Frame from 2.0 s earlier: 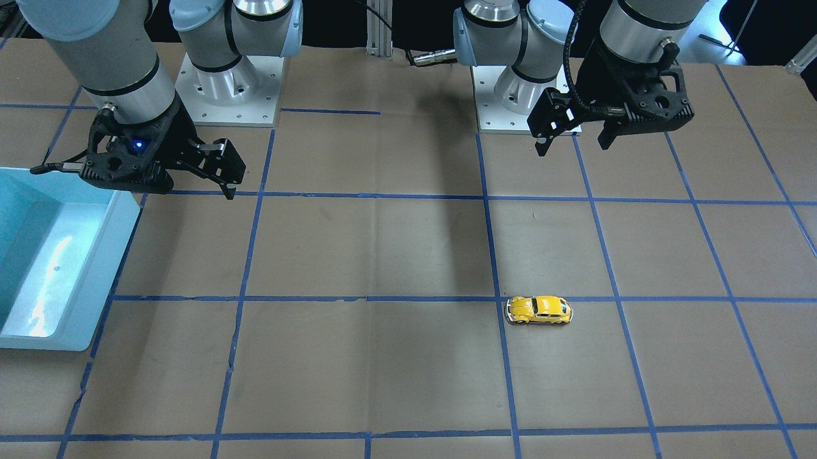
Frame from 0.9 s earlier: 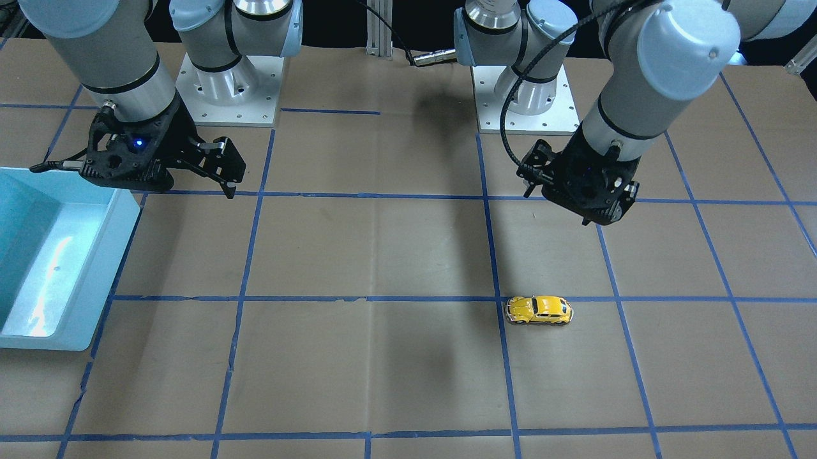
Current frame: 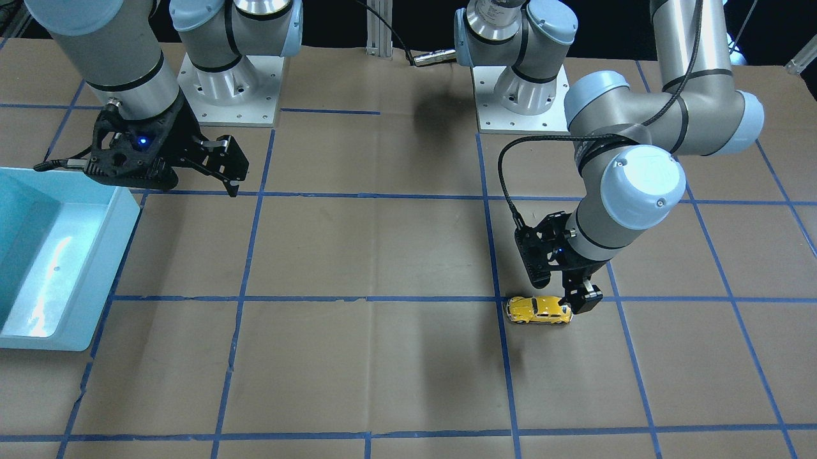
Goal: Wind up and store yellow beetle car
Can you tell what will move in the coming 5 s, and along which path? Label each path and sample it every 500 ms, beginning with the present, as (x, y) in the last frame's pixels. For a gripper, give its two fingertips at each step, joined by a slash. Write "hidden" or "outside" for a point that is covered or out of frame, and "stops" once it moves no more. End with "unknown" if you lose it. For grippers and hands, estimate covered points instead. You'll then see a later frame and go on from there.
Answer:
yellow beetle toy car: (539, 310) (539, 310) (539, 310) (539, 310) (533, 309) (524, 308) (515, 307) (506, 303) (501, 300) (505, 302) (507, 304)
robot's left gripper: (562, 301)/(542, 254) (547, 310)/(539, 266) (543, 324)/(540, 281) (539, 328)/(531, 285) (537, 326)/(529, 284) (538, 319)/(531, 292) (530, 319)/(525, 297) (498, 308)/(494, 286) (498, 308)/(496, 286) stops
robot's right gripper: (233, 190)/(173, 186) (233, 190)/(173, 185) (230, 191)/(170, 186) (229, 191)/(169, 186) (228, 191)/(169, 186) (228, 191)/(168, 186) (226, 187)/(165, 182) stops

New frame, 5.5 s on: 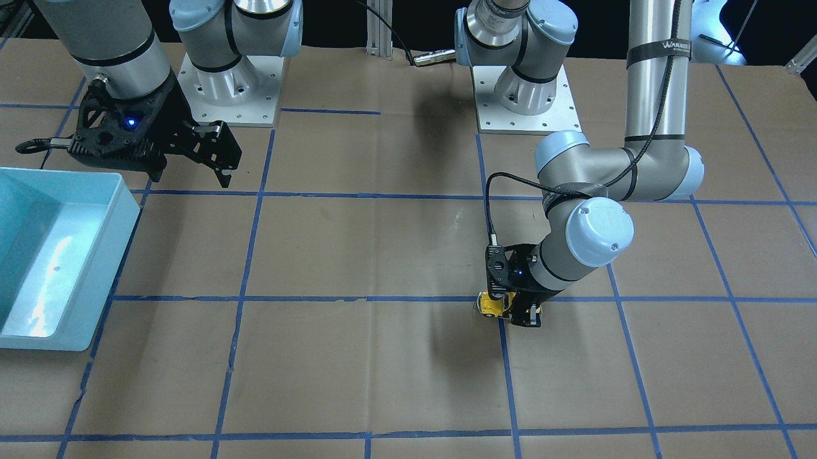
yellow beetle toy car: (509, 305) (524, 306) (540, 308) (550, 308) (559, 308) (567, 307) (579, 307) (591, 306) (595, 306) (590, 305) (581, 305)
robot's left gripper: (507, 314)/(505, 292) (520, 316)/(517, 293) (537, 317)/(533, 295) (549, 318)/(545, 296) (557, 317)/(552, 295) (564, 317)/(559, 295) (579, 316)/(574, 294) (589, 316)/(584, 294) (593, 315)/(589, 294) (602, 315)/(597, 293) (604, 316)/(598, 293)

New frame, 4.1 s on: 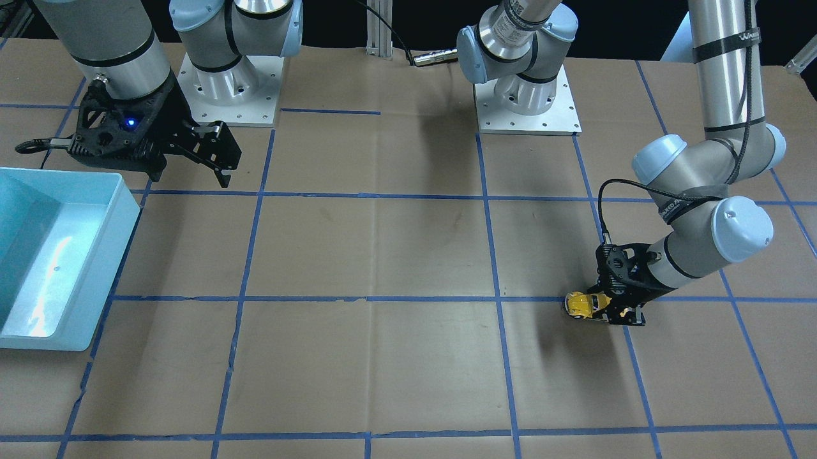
yellow beetle toy car: (596, 306) (588, 305) (579, 304) (570, 304) (430, 295) (264, 286) (149, 280) stops
robot's left gripper: (594, 315)/(590, 294) (603, 314)/(598, 293) (606, 318)/(599, 292) (624, 323)/(610, 279) (623, 290)/(593, 243) (593, 224)/(545, 185) (602, 174)/(539, 157) (608, 166)/(544, 161) (611, 159)/(549, 156) (611, 144)/(550, 143) (606, 141)/(545, 140)
robot's right gripper: (224, 181)/(163, 176) (224, 181)/(162, 176) (224, 181)/(162, 176) (224, 181)/(162, 176) (224, 181)/(162, 176) (224, 182)/(163, 176) (224, 182)/(163, 176) (228, 181)/(165, 177) (220, 185)/(159, 199) (167, 198)/(118, 231) (144, 223)/(114, 266)

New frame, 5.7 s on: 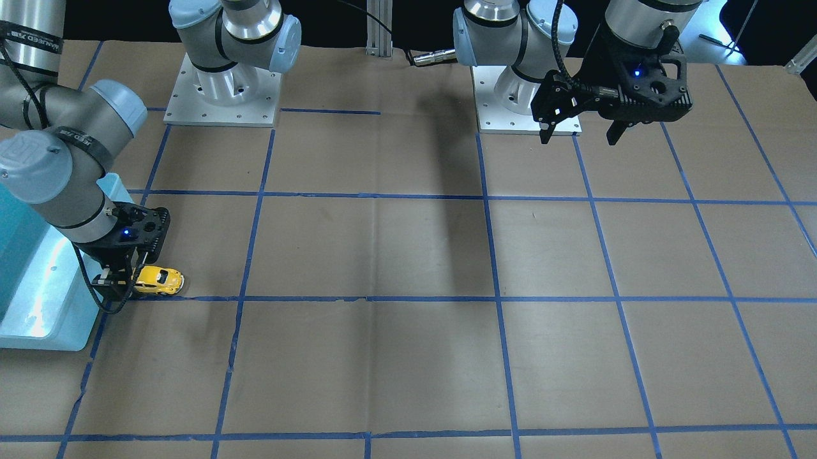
yellow beetle toy car: (149, 280) (149, 280) (153, 280) (148, 280) (88, 276) (49, 264) (37, 242) (34, 236) (43, 247) (46, 252) (49, 254)
robot's right gripper: (155, 252)/(142, 293) (160, 255)/(148, 295) (160, 261)/(152, 286) (169, 271)/(160, 292) (134, 272)/(116, 295) (38, 256)/(6, 273) (33, 239)/(5, 242) (46, 240)/(23, 238) (57, 253)/(35, 251) (50, 253)/(11, 249) (37, 230)/outside

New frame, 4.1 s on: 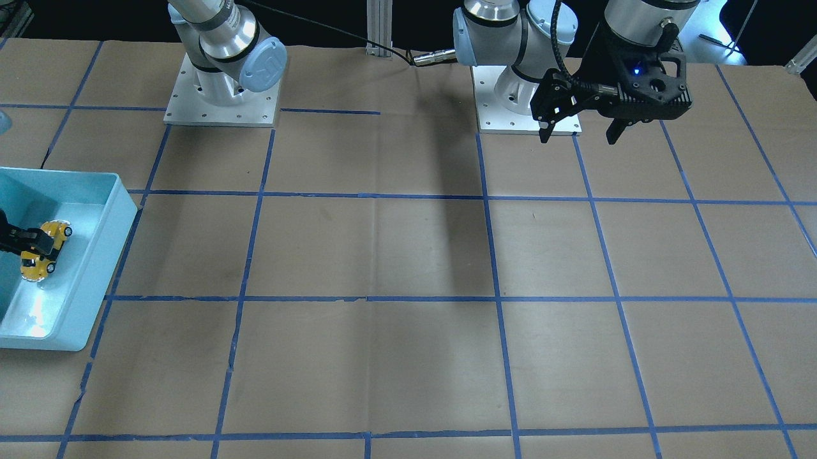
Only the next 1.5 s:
robot's right gripper: (56, 254)/(34, 253) (45, 248)/outside (42, 224)/outside (136, 207)/(72, 206)

